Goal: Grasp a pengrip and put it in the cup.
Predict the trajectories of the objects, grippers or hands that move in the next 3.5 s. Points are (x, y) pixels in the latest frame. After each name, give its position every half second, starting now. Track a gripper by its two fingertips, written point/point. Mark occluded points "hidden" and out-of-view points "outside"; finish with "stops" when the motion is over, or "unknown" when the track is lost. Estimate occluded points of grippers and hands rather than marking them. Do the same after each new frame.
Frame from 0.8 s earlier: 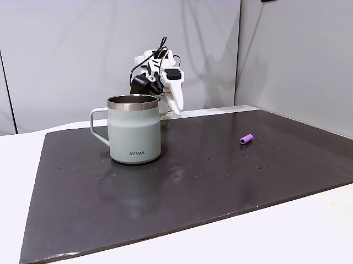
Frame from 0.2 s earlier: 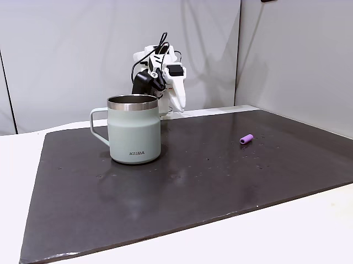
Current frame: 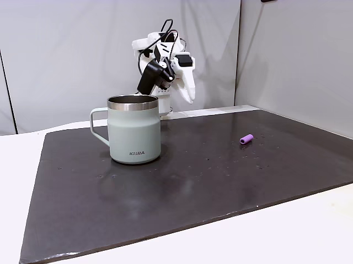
purple pen grip: (247, 139) (247, 139) (247, 139) (247, 139) (248, 140) (245, 128) (204, 88) (152, 69)
white robot gripper: (191, 103)/(193, 99) (211, 96)/(215, 92) (229, 112)/(242, 112) (235, 124)/(247, 125) (240, 136)/(251, 139) (239, 129)/(248, 132) (201, 89)/(204, 91) (151, 69)/(150, 71)

